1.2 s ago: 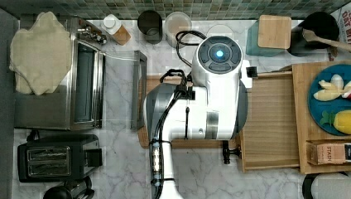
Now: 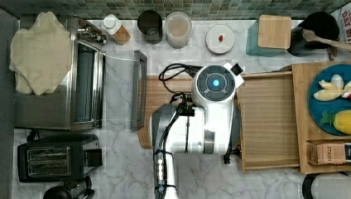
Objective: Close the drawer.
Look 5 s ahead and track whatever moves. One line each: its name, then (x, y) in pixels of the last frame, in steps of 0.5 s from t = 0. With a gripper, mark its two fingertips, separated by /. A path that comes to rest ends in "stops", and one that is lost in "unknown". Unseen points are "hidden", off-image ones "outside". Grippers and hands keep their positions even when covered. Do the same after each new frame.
wooden drawer with black handle: (268, 121) (268, 121) (268, 121) (268, 121) (268, 121) (276, 120) (290, 119) (310, 118) (322, 117) stops
gripper: (208, 100)/(203, 99) (205, 112)/(200, 112) (205, 112)/(199, 112) (210, 117)/(205, 117) (213, 120)/(209, 120) (223, 117)/(219, 117) (242, 115)/(238, 116) (274, 113)/(269, 114) (277, 113)/(273, 113) stops

